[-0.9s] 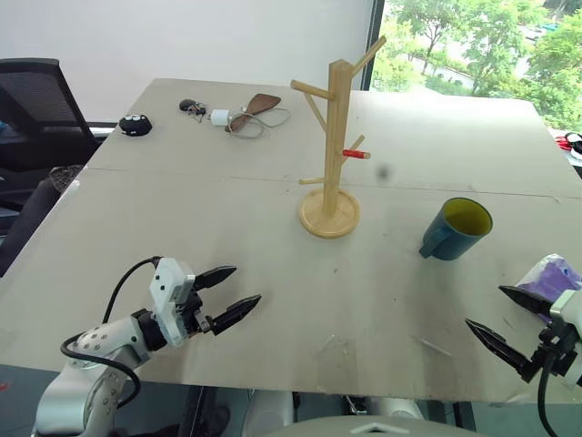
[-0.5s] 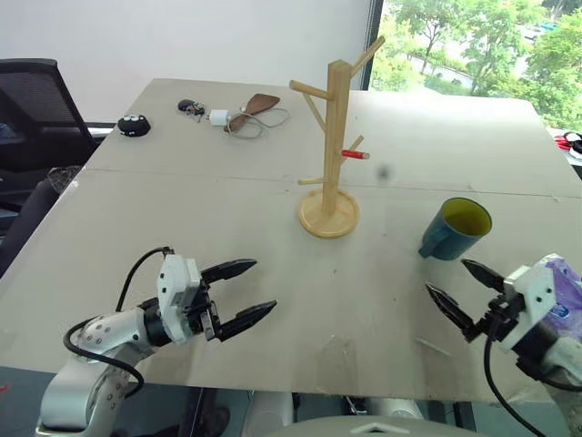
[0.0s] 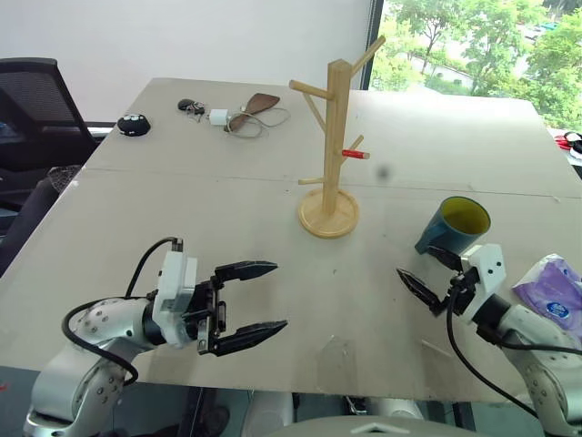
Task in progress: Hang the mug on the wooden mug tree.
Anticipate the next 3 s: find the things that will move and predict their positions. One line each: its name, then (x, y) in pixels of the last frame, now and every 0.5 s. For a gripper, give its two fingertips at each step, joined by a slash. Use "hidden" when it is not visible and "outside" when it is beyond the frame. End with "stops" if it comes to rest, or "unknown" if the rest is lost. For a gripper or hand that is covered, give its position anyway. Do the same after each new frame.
blue mug with yellow-green interior: (454, 228) (452, 224) (450, 219) (434, 180) (409, 146) (388, 138) (369, 136)
left gripper: (277, 266)/(287, 322) (276, 268)/(287, 325) (266, 257)/(282, 311) (239, 242)/(261, 291) (214, 238)/(235, 286) (202, 240)/(224, 288) (194, 245)/(216, 292)
right gripper: (426, 247)/(397, 269) (425, 242)/(401, 254) (425, 233)/(406, 240) (411, 200)/(394, 206) (384, 176)/(368, 184) (365, 170)/(350, 178) (347, 168)/(335, 177)

